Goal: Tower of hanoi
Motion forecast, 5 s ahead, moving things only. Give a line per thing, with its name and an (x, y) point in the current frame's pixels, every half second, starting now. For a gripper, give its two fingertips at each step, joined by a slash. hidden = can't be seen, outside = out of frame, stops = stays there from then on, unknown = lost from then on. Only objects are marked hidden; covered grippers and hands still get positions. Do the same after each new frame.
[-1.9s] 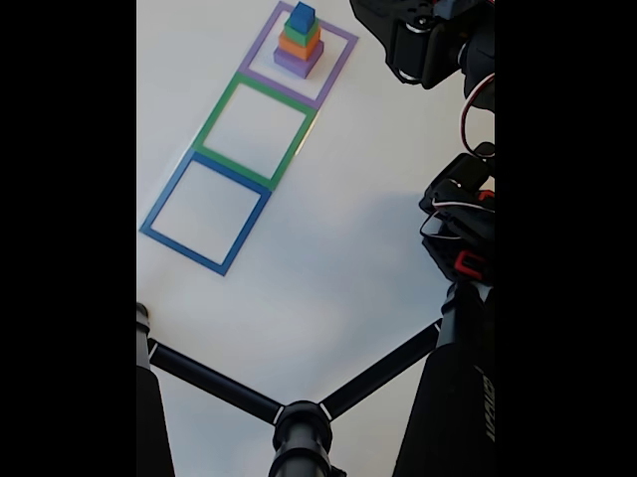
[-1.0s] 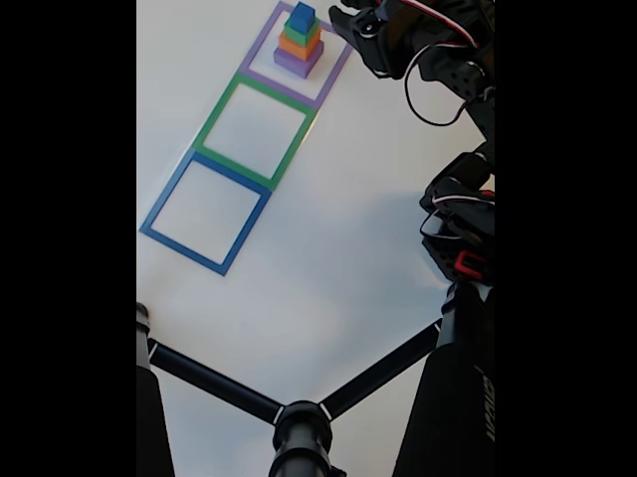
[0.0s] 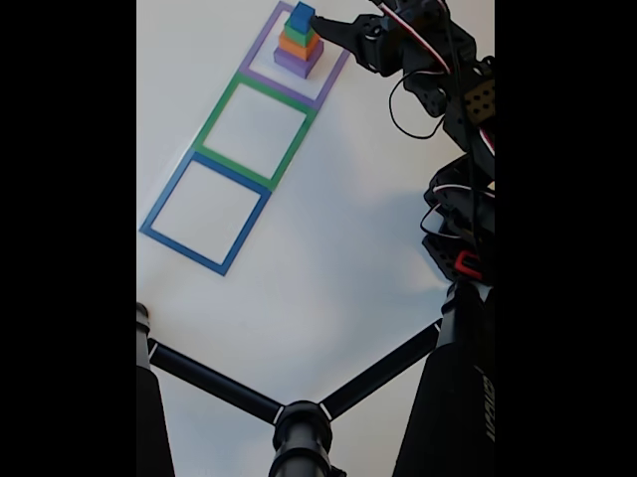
small blue cube: (303, 18) (303, 18) (303, 18) (303, 18) (303, 18) (303, 18) (302, 18) (311, 15) (328, 11) (337, 27) (300, 84)
black robot gripper: (311, 21)/(361, 0) (296, 31)/(343, 4) (282, 41)/(326, 8) (271, 41)/(314, 5) (266, 40)/(309, 3) (277, 30)/(309, 5) (286, 22)/(308, 6) (297, 22)/(318, 4) (313, 24)/(334, 2) (322, 43)/(342, 13) (286, 96)/(303, 70)

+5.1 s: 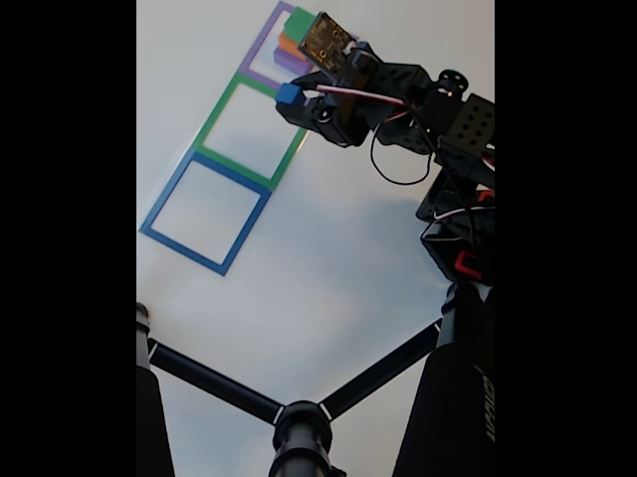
small blue cube: (291, 96) (274, 109) (275, 117) (269, 121) stops
black robot gripper: (278, 106)/(294, 82) (262, 119)/(277, 97) (264, 125)/(277, 104) (254, 130)/(270, 105) (253, 112)/(268, 89) (277, 79)/(288, 62) (371, 49)/(380, 38) (413, 37)/(428, 25) (355, 22)/(392, 0) (307, 41)/(362, 3) (290, 42)/(346, 0)

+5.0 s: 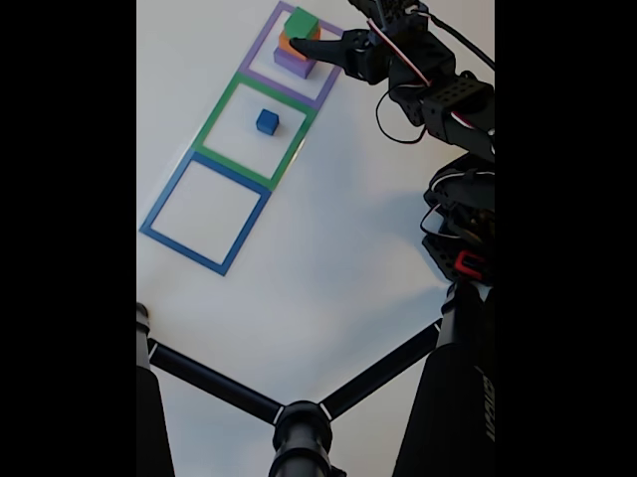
green cube: (302, 27) (302, 27) (302, 27) (302, 27) (302, 27) (300, 28) (299, 30) (294, 24) (303, 32) (318, 61) (304, 100)
black robot gripper: (290, 42)/(346, 0) (280, 51)/(334, 5) (271, 53)/(324, 7) (267, 59)/(318, 12) (267, 53)/(313, 12) (272, 44)/(310, 13) (278, 39)/(308, 15) (278, 31)/(304, 11) (286, 45)/(313, 14) (300, 81)/(325, 38) (289, 122)/(305, 77)

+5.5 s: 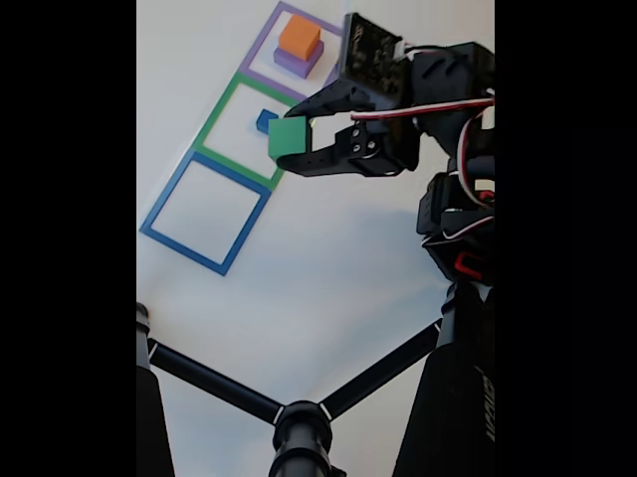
green cube: (290, 139) (224, 198) (215, 207) (220, 203) stops
black robot gripper: (278, 163)/(286, 116) (215, 216)/(220, 179) (206, 223)/(210, 190) (211, 219)/(216, 187) (213, 222)/(218, 186) (233, 204)/(238, 170) (283, 150)/(288, 129) (351, 98)/(358, 84) (374, 80)/(389, 58) (294, 112)/(323, 69) (258, 117)/(292, 67)

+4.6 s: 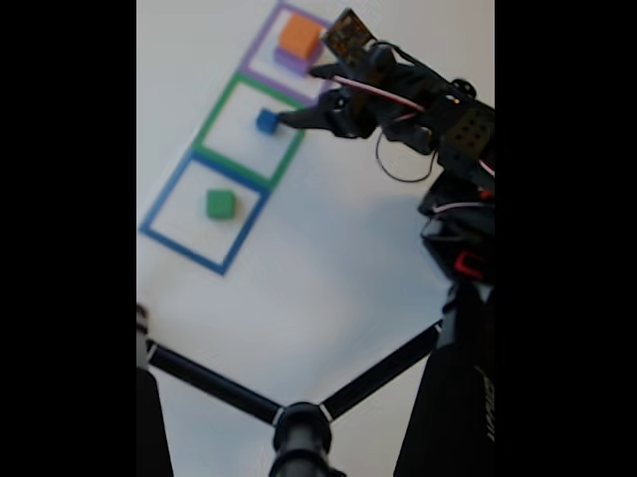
small blue cube: (267, 122) (267, 122) (267, 122) (267, 122) (267, 122) (267, 122) (268, 121) (273, 113) (282, 101) (303, 109) (331, 133)
black robot gripper: (278, 118)/(310, 72) (253, 117)/(288, 66) (251, 139)/(281, 87) (248, 144)/(276, 93) (246, 145)/(271, 98) (251, 138)/(270, 102) (256, 130)/(270, 107) (263, 122)/(275, 100) (271, 112)/(284, 86) (291, 124)/(302, 93) (319, 150)/(325, 114)

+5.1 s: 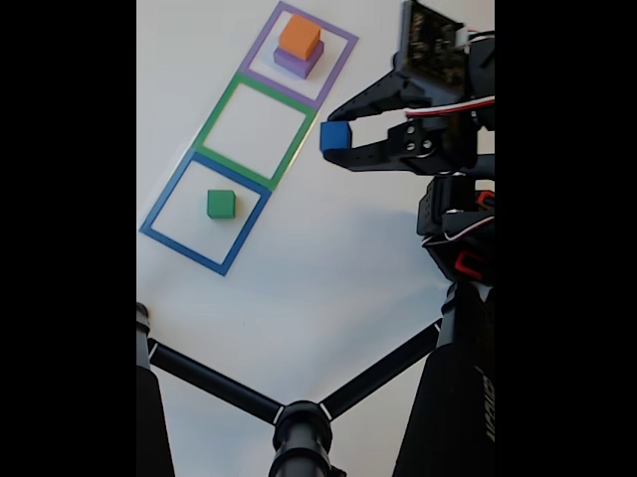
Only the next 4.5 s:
small blue cube: (336, 137) (247, 180) (223, 196) (214, 196) (218, 191) (219, 197) stops
black robot gripper: (324, 155)/(329, 118) (238, 194)/(242, 164) (214, 207)/(218, 182) (205, 207)/(209, 183) (210, 202)/(214, 177) (211, 215)/(215, 183) (207, 218)/(213, 175) (255, 179)/(262, 140) (338, 119)/(347, 92) (421, 58)/(432, 44)

